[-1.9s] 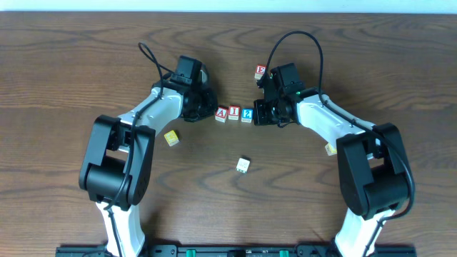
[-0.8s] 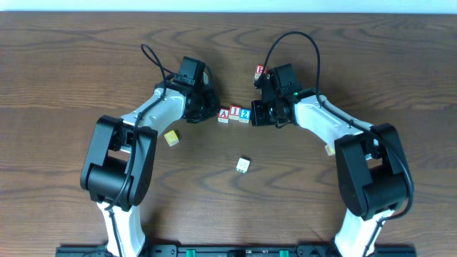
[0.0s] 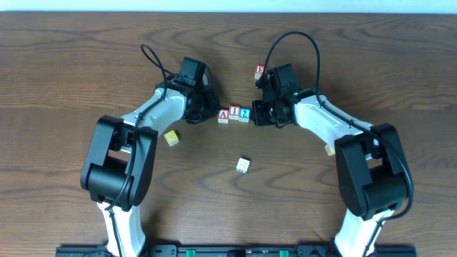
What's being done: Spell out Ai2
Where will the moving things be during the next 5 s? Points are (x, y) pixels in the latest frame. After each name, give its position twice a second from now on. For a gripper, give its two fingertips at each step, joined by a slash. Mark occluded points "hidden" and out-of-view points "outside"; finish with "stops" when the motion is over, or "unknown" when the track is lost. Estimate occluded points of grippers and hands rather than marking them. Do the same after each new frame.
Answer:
robot's left gripper: (215, 112)/(216, 112) (206, 119)/(207, 119) (224, 132)/(224, 132) (223, 124)/(224, 124) (224, 121)/(224, 121) (221, 124)/(221, 124) (184, 115)/(185, 115) (149, 159)/(169, 162) (144, 161)/(182, 165) (132, 159)/(171, 162) (99, 166)/(138, 162)
robot's right gripper: (252, 117)/(256, 117) (263, 111)/(263, 111) (265, 110)/(265, 110) (267, 109)/(267, 109) (267, 109)/(267, 109) (267, 109)/(267, 109) (292, 103)/(292, 103) (301, 168)/(329, 160) (299, 172)/(337, 164) stops

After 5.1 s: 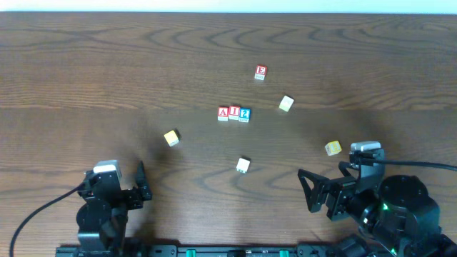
robot's left gripper: (101, 167)/(139, 163) (115, 163)/(150, 162) stops
robot's right gripper: (299, 172)/(337, 164) (299, 172)/(337, 164) (299, 172)/(337, 164) (299, 172)/(337, 164) (328, 156)/(370, 156) (323, 174)/(360, 178) (319, 180)/(354, 183) stops

